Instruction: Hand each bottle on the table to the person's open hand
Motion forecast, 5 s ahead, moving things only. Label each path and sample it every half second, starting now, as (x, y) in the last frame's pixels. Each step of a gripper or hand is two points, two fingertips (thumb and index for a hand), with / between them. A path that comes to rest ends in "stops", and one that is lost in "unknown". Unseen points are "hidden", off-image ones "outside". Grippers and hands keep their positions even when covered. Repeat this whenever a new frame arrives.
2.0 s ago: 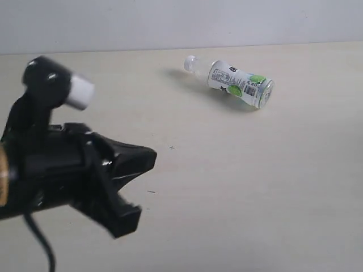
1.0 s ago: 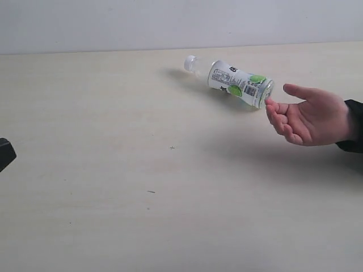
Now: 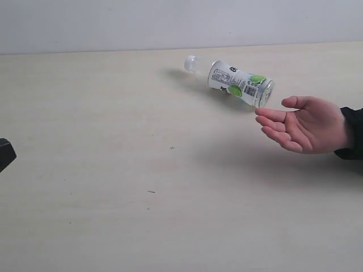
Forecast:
clear plastic bottle with lime label: (231, 82) (231, 82) (231, 82) (231, 82) (231, 82) (231, 83) (230, 84) (229, 84) (240, 65) (254, 41) (278, 30)
person's hand: (282, 103)/(256, 111) (288, 109)/(262, 120) (287, 111)/(261, 122) (286, 112)/(259, 123) (287, 115)/(262, 127) (287, 118)/(262, 131) (283, 117)/(258, 128) (278, 116)/(252, 126) (278, 116)/(252, 126) (277, 116)/(252, 125) (278, 110)/(254, 117)
robot's right gripper: outside outside (245, 42)/(251, 38) (233, 74)/(249, 48) (227, 91)/(242, 67) (225, 97)/(240, 73) (228, 96)/(239, 78) (228, 97)/(239, 79) (224, 82)/(238, 67) (230, 51)/(250, 38) (258, 19)/(284, 5)

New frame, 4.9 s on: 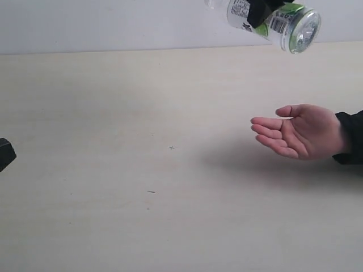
clear plastic bottle with lime label: (267, 18) (323, 79) (328, 110) (322, 107) (321, 108) (323, 112) (324, 114) hidden hidden hidden hidden
person's hand: (276, 112)/(251, 121) (286, 100)/(265, 103) (301, 94)/(276, 99) (331, 96)/(278, 95) (343, 98)/(276, 96) (341, 98)/(282, 100) (340, 97)/(293, 102) outside outside outside outside
robot's right gripper: (252, 23)/(277, 10) (303, 79)/(340, 68) (312, 115)/(350, 106) (296, 105)/(334, 99) (298, 108)/(335, 103) (288, 107)/(347, 98) (340, 35)/outside outside outside outside outside

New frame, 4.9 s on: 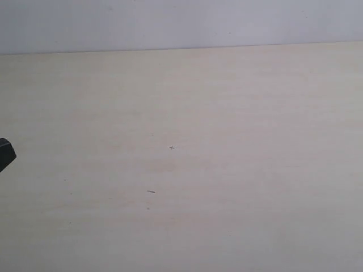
robot's left gripper: (10, 153)/(10, 153) (10, 153)/(10, 153) (10, 153)/(10, 153) (10, 153)/(10, 153) (10, 153)/(10, 153) (4, 147)/(4, 147) outside outside outside outside outside

